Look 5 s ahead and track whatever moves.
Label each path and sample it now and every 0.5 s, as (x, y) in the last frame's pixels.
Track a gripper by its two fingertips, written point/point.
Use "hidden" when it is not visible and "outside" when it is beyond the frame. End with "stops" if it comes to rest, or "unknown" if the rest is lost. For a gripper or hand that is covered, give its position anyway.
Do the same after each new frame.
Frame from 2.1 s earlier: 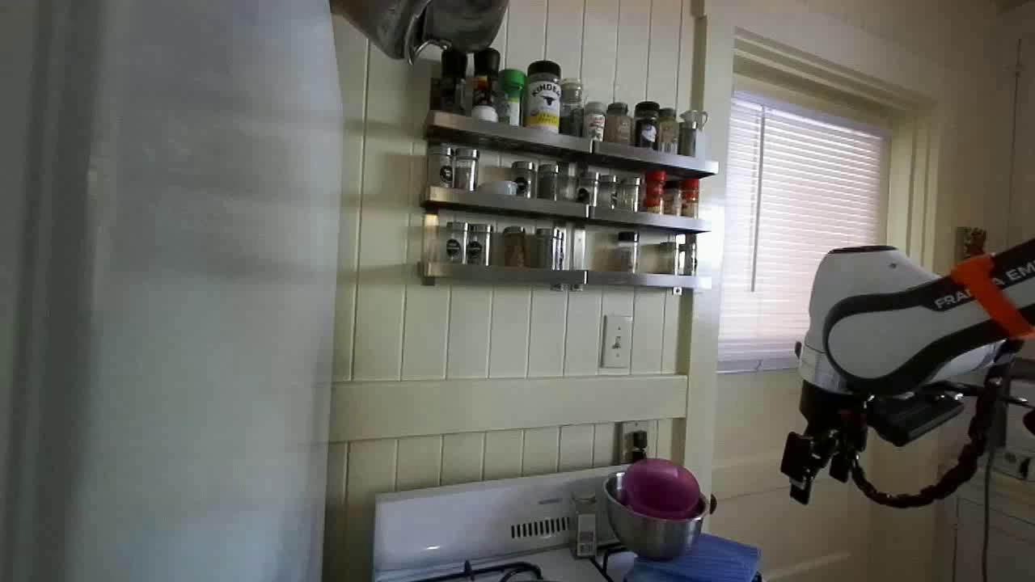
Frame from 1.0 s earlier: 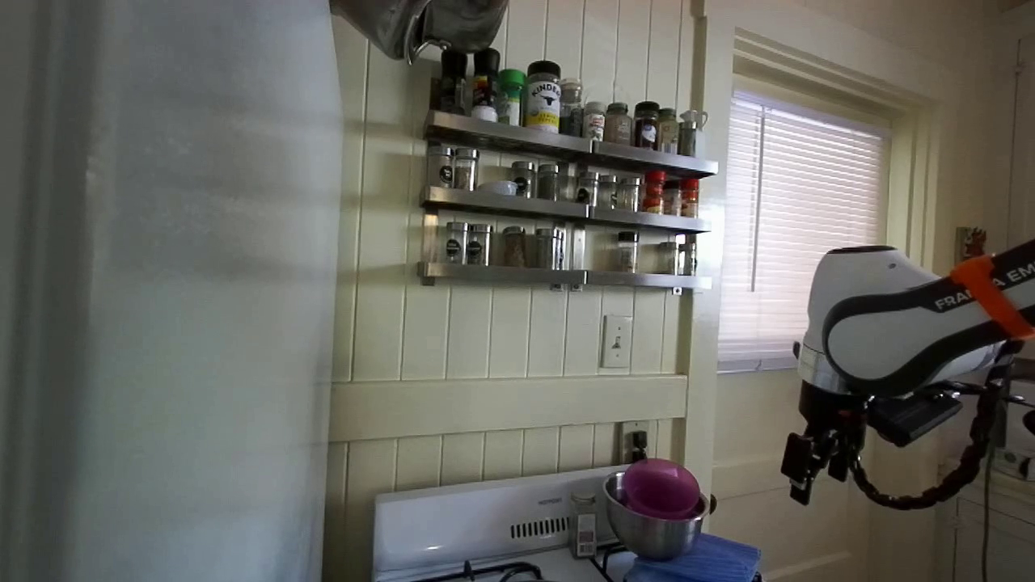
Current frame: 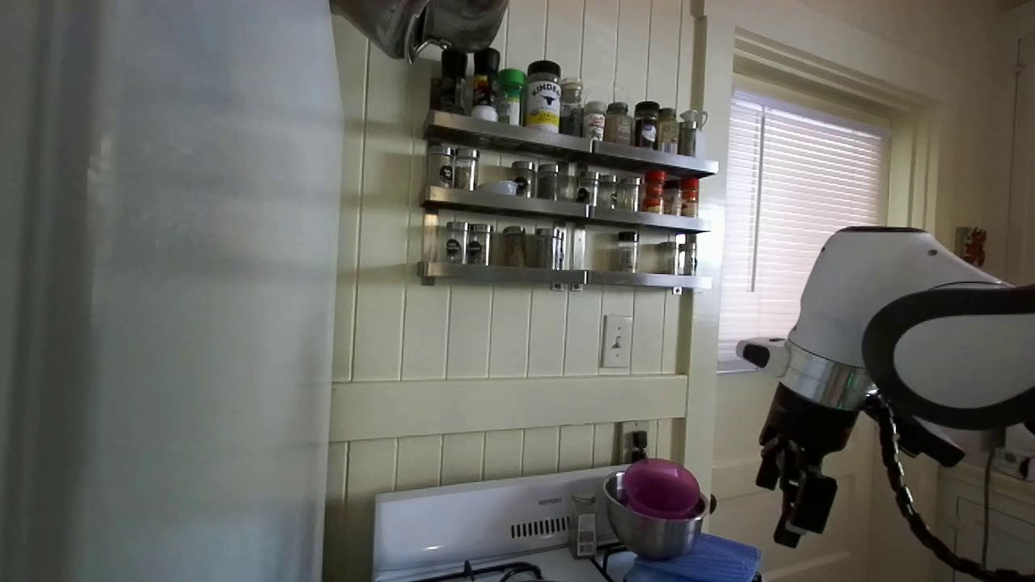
gripper: (764, 488)/(783, 540) (723, 497)/(766, 555) (716, 506)/(773, 569) (695, 538)/outside outside outside outside outside outside outside outside

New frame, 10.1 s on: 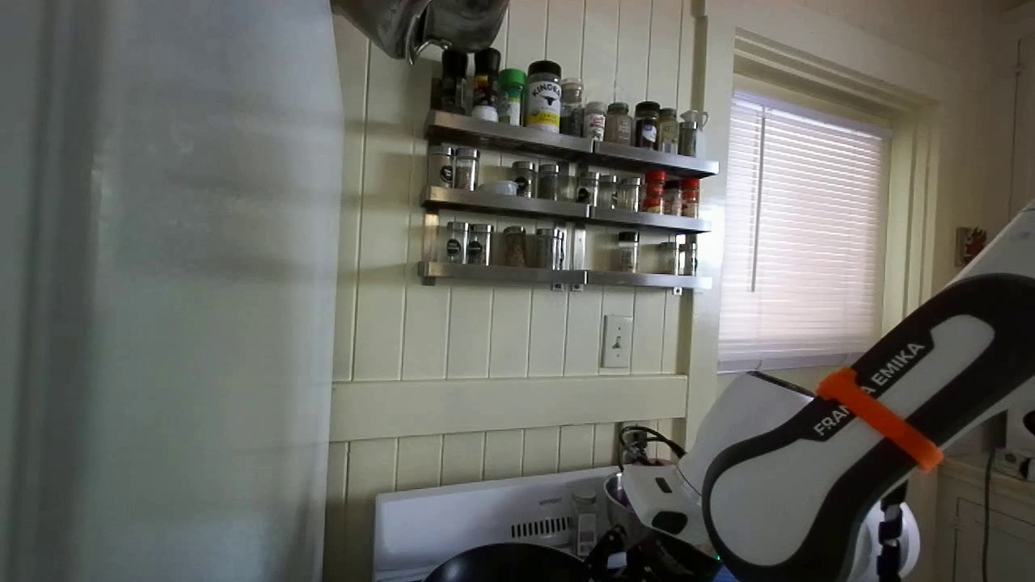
black frying pan: (517, 571) (516, 571) (514, 568) (512, 565) (529, 556) (550, 548) (568, 548) (585, 548) (590, 531) (592, 511) (589, 489)
gripper: outside outside outside outside outside (623, 579)/outside outside (669, 580)/outside (692, 536)/(698, 543) (702, 537)/(707, 544) (691, 531)/(697, 538)

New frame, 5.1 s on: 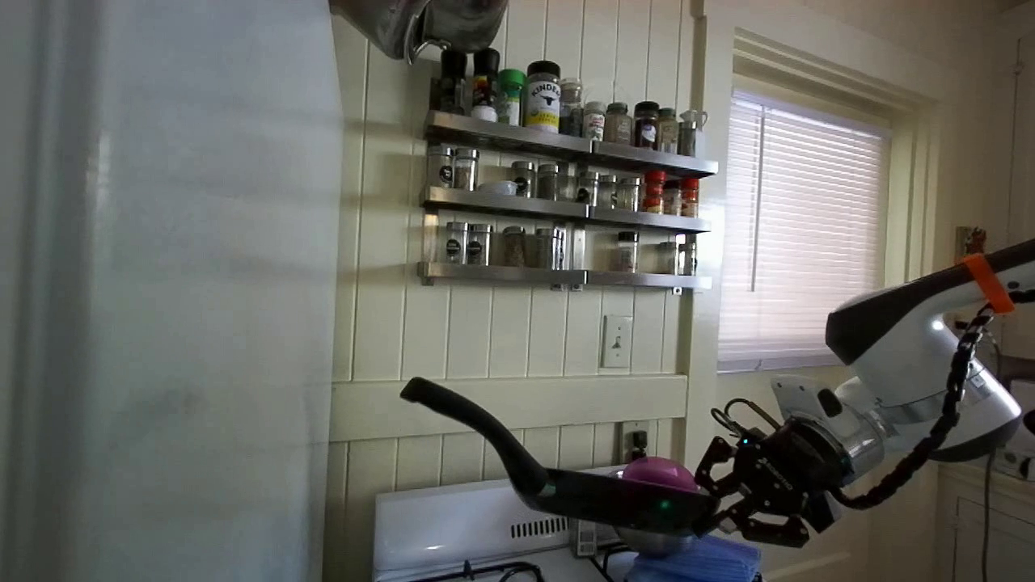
black frying pan: (589, 487) (593, 476) (592, 483) (589, 484) (598, 455) (617, 412) (625, 378) (632, 344) (639, 310) (646, 276) (649, 249)
gripper: (691, 527)/(696, 534) (694, 511)/(698, 517) (689, 532)/(694, 539) (679, 528)/(683, 535) (683, 494)/(687, 501) (703, 447)/(707, 452) (716, 402)/(720, 407) (716, 372)/(719, 377) (714, 377)/(717, 382) (701, 326)/(703, 330) (697, 279)/(699, 282)

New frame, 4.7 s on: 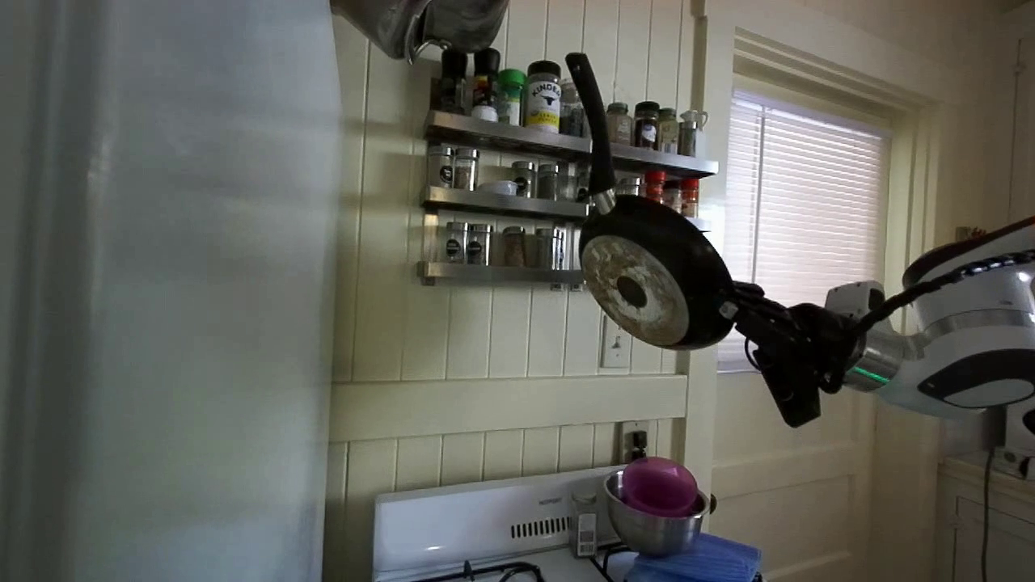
black frying pan: (649, 260) (651, 240) (657, 225) (661, 223) (644, 213) (633, 182) (624, 148) (632, 115) (628, 124) (624, 139) (626, 133)
gripper: (700, 296)/(702, 300) (695, 272)/(696, 275) (707, 253)/(709, 256) (716, 243)/(718, 245) (694, 237)/(696, 238) (676, 195)/(677, 197) (661, 159)/(661, 160) (668, 120)/(669, 121) (663, 133)/(663, 134) stops

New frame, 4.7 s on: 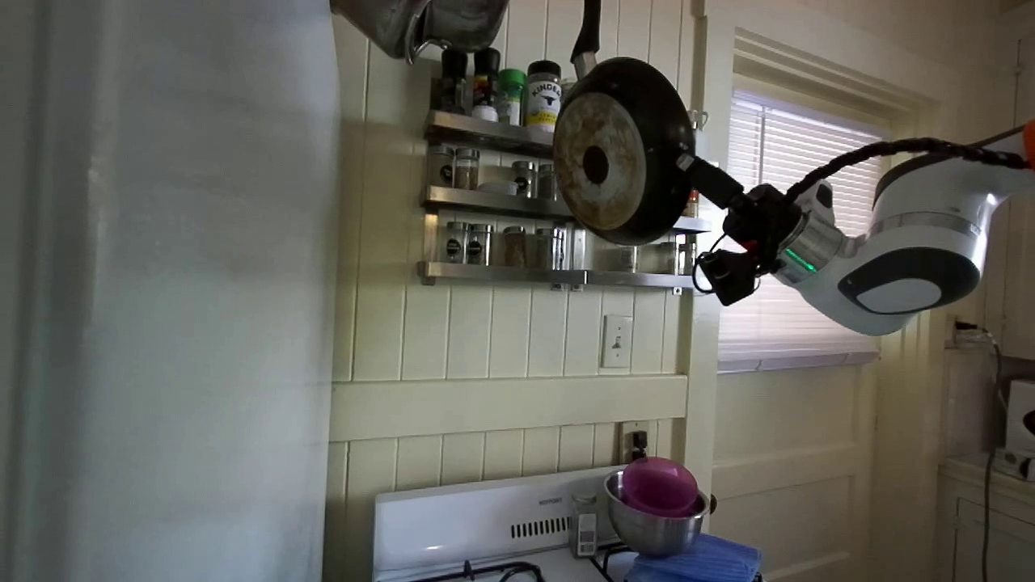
black frying pan: (623, 145) (629, 121) (625, 105) (620, 109) (616, 118) (608, 110) (599, 96) (592, 84) (589, 73) stops
gripper: (659, 147)/(660, 148) (669, 121)/(671, 120) (676, 80)/(677, 79) (666, 95)/(668, 94) (665, 96)/(667, 95) (653, 117)/(655, 116) (650, 86)/(651, 85) (628, 51)/(629, 49) (618, 30)/(619, 27) stops

